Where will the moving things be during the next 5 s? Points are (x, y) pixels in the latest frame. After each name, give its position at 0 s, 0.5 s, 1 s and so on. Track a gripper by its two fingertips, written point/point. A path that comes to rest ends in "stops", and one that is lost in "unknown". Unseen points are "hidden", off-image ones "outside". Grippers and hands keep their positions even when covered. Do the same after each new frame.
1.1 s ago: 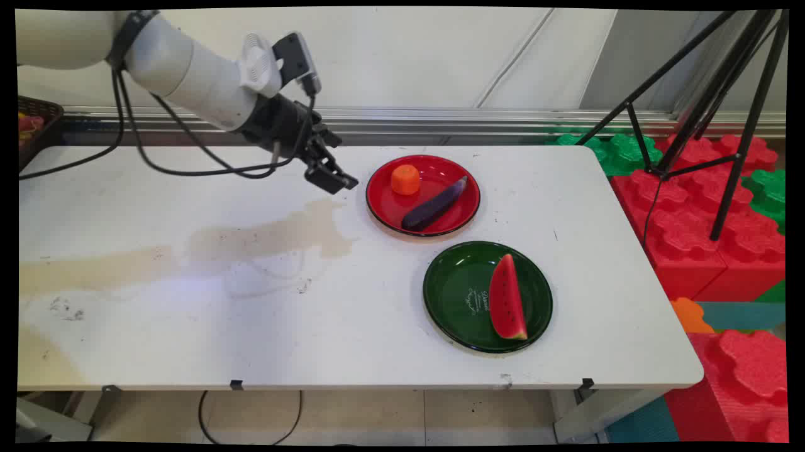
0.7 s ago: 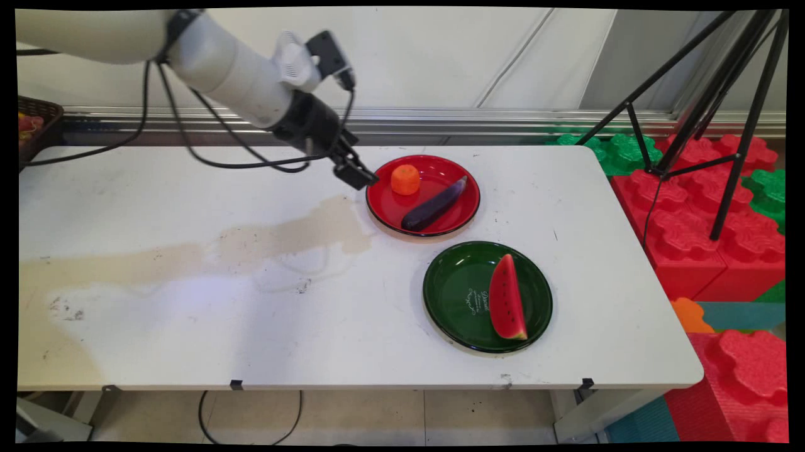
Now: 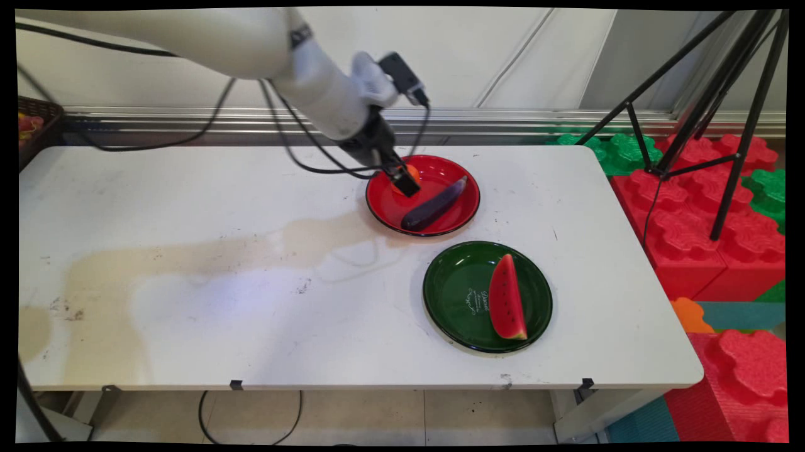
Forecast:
purple eggplant: (434, 206) (434, 206) (434, 206) (434, 206) (433, 203) (420, 186) (398, 174) (362, 187) (327, 200) (322, 230) (331, 254)
robot gripper: (414, 193)/(394, 154) (440, 205)/(419, 172) (453, 213)/(430, 183) (455, 214)/(435, 188) (452, 207)/(440, 192) (442, 190)/(430, 173) (420, 177)/(408, 159) (383, 192)/(371, 173) (346, 206)/(334, 187) (340, 239)/(328, 219) (348, 262)/(337, 242)

